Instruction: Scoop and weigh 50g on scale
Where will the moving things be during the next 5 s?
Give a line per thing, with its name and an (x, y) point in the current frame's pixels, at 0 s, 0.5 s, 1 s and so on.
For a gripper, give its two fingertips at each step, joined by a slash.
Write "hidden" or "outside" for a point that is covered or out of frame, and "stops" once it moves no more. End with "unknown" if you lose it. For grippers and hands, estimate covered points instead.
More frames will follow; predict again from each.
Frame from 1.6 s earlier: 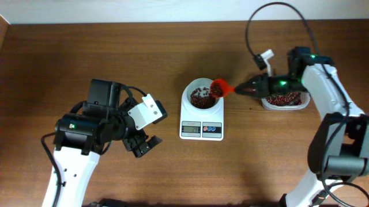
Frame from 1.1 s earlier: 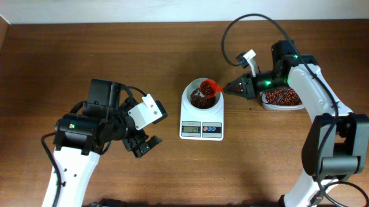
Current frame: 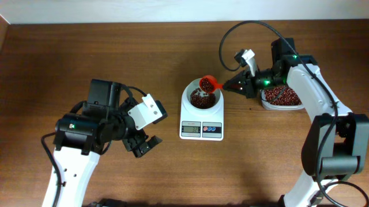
red measuring scoop: (215, 85) (215, 85) (215, 85) (216, 85) (217, 85) (216, 84) (215, 83) (215, 84) (216, 78) (215, 80) (215, 86)

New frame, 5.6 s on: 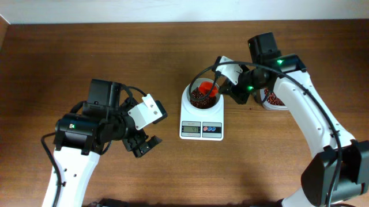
red measuring scoop: (213, 90) (212, 82) hidden hidden (278, 91) (281, 87) (279, 88) (275, 92) (287, 89) (292, 85) (263, 82)
robot's right gripper: (220, 90)/(220, 90) (218, 87)/(218, 87) (233, 70)/(233, 70) (291, 78)/(291, 78) (283, 93)/(283, 93) (285, 89)/(285, 89) (283, 91)/(284, 91) (275, 95)/(275, 95) (293, 92)/(293, 92) (298, 87)/(298, 87) (267, 83)/(267, 83)

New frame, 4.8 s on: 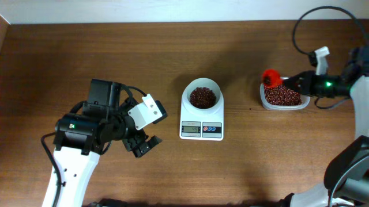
red measuring scoop: (278, 80) (232, 86) (222, 88) (214, 89) (214, 88) (214, 87) (215, 87) (215, 87) (213, 86) (217, 81) (257, 77)
robot's right gripper: (282, 82)/(282, 82) (238, 87)/(238, 87) (222, 90)/(222, 90) (220, 90)/(221, 90) (221, 90)/(221, 89) (220, 88)/(221, 88) (220, 87)/(220, 87) (220, 87)/(220, 87) (218, 86)/(218, 86) (218, 84)/(218, 84) (263, 75)/(263, 75)

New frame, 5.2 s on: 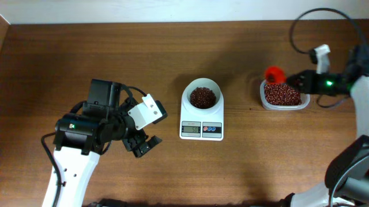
red measuring scoop: (281, 77) (310, 89) hidden hidden (268, 147) (268, 147) (271, 142) (274, 139) (274, 138) stops
robot's right gripper: (289, 81)/(289, 81) (310, 91)/(310, 91) (311, 90)/(311, 90) (323, 128)/(323, 128) (270, 153)/(270, 153) (272, 151)/(272, 151) (275, 146)/(275, 146) (280, 142)/(280, 142) (280, 143)/(285, 146) (275, 139)/(292, 151) (281, 134)/(288, 158)

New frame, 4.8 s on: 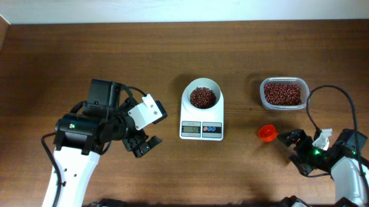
red measuring scoop: (274, 136) (275, 135) (278, 134) (284, 137) stops
robot's right gripper: (279, 136)/(290, 156) (281, 134)/(285, 159) (285, 135)/(276, 162) (283, 139)/(282, 159) (283, 134)/(283, 161) (283, 134)/(283, 161) (293, 126)/(294, 152) (296, 113)/(308, 136) (295, 111)/(309, 130) (291, 114)/(314, 127) (288, 117)/(312, 126)

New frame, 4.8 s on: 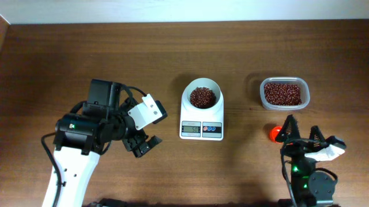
robot's left gripper: (145, 113)/(161, 141) (145, 113)/(161, 141) (145, 113)/(161, 141) (145, 113)/(161, 141) (145, 113)/(161, 141) (145, 113)/(161, 141) (144, 127)/(159, 154) (139, 143)/(155, 173) (134, 126)/(159, 150) (127, 126)/(156, 142) (125, 123)/(154, 134)
robot's right gripper: (290, 116)/(313, 126) (286, 117)/(313, 124) (277, 122)/(306, 126) stops

